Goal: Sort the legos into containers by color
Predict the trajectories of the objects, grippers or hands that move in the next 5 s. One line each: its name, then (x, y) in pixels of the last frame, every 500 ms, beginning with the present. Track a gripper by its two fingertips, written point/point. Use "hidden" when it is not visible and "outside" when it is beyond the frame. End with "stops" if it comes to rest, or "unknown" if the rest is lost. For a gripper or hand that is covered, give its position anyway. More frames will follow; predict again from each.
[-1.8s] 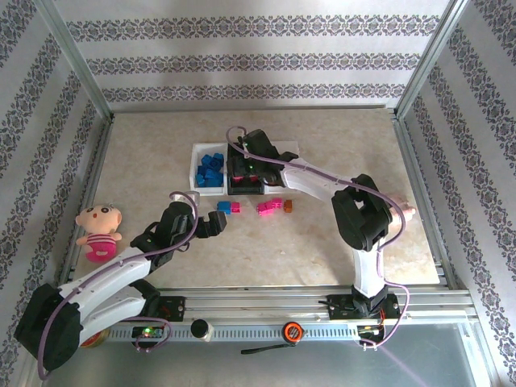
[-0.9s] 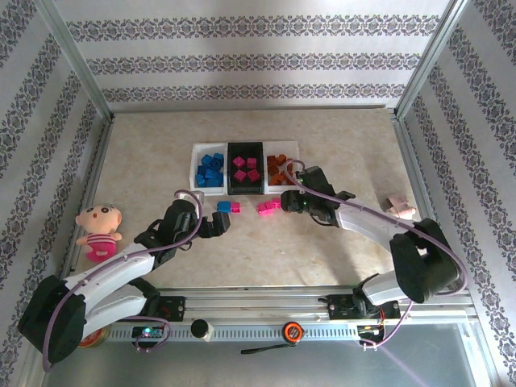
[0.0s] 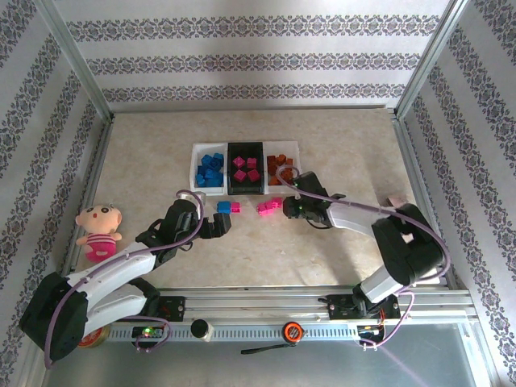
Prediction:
robot's left gripper: (204, 219)/(228, 219) (207, 221)/(230, 221) (220, 213)/(243, 215) (250, 212)/(269, 221) (254, 211)/(271, 222) (264, 216)/(276, 226) (259, 216)/(277, 229) (270, 217)/(280, 225) (270, 214)/(276, 219) (248, 159)/(256, 161) (240, 159)/(260, 160)
robot's right gripper: (287, 207)/(292, 207) (287, 181)/(292, 180) (276, 161)/(287, 161) (284, 171)/(300, 172) (291, 176)/(307, 178) (293, 175)/(308, 177) (292, 176)/(307, 178) (293, 178)/(308, 180) (294, 179)/(309, 181) (296, 186)/(312, 188) (274, 215)/(291, 214)

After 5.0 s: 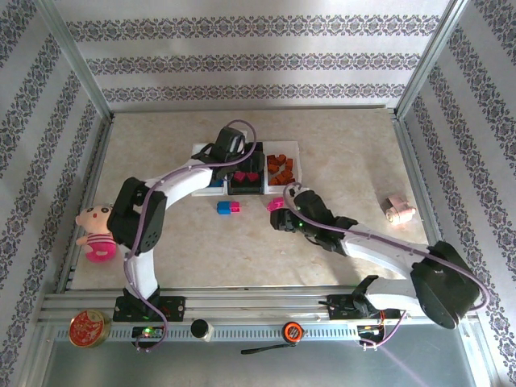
pink lego brick: (272, 207) hidden hidden hidden hidden hidden (244, 178) stops
robot's left gripper: (240, 159)/(260, 160) (210, 177)/(235, 177) (200, 192)/(224, 190) (197, 199)/(221, 197) (193, 207)/(217, 205) (193, 211)/(217, 209) (192, 215)/(217, 212) stops
robot's right gripper: (274, 215)/(291, 214) (263, 210)/(281, 210) (265, 206)/(274, 207) (265, 216)/(272, 215) (242, 171)/(249, 170) (237, 159)/(252, 159) (257, 191)/(274, 188) (269, 210)/(287, 206) (271, 200)/(281, 199) (275, 203)/(282, 202) (246, 168)/(252, 166)

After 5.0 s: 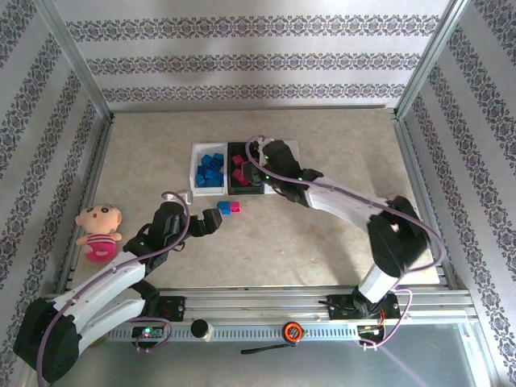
blue lego brick: (223, 207) (223, 207) (223, 207) hidden hidden hidden hidden hidden hidden (215, 173) (215, 173)
robot's left gripper: (194, 216)/(218, 213) (196, 217)/(220, 216) (211, 218)/(230, 217) (215, 212)/(227, 211) (203, 208)/(221, 207) (205, 210)/(217, 209) (201, 196)/(212, 195) (202, 171)/(213, 168) (202, 166)/(222, 161) (188, 186)/(210, 179) (181, 208)/(202, 200)
robot's right gripper: (246, 168)/(253, 167) (233, 160)/(249, 159) (248, 171)/(265, 170) (257, 186)/(273, 185) (257, 188)/(273, 186) (258, 189)/(274, 188) (260, 193)/(276, 192) (265, 200)/(281, 199) (264, 203)/(280, 201) (246, 211)/(263, 207) (228, 214)/(245, 209)

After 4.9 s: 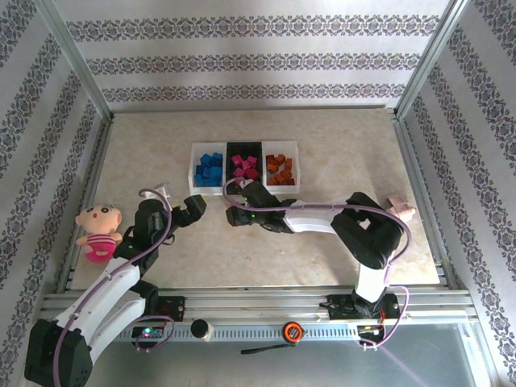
robot's left gripper: (181, 206)/(202, 198) (181, 212)/(202, 204) (182, 213)/(202, 204) (182, 214)/(202, 206) (182, 215)/(203, 206) (183, 215)/(203, 206) (182, 203)/(203, 195) (166, 176)/(193, 170) (150, 186)/(177, 184) (156, 183)/(183, 184) (147, 182)/(175, 181)
robot's right gripper: (231, 214)/(248, 209) (227, 209)/(241, 205) (238, 214)/(245, 211) (251, 199)/(258, 197) (248, 166)/(256, 165) (228, 163)/(243, 160) (247, 165)/(271, 162) (277, 178)/(304, 176) (299, 171)/(327, 172) (322, 165)/(350, 171) (343, 173)/(372, 177)

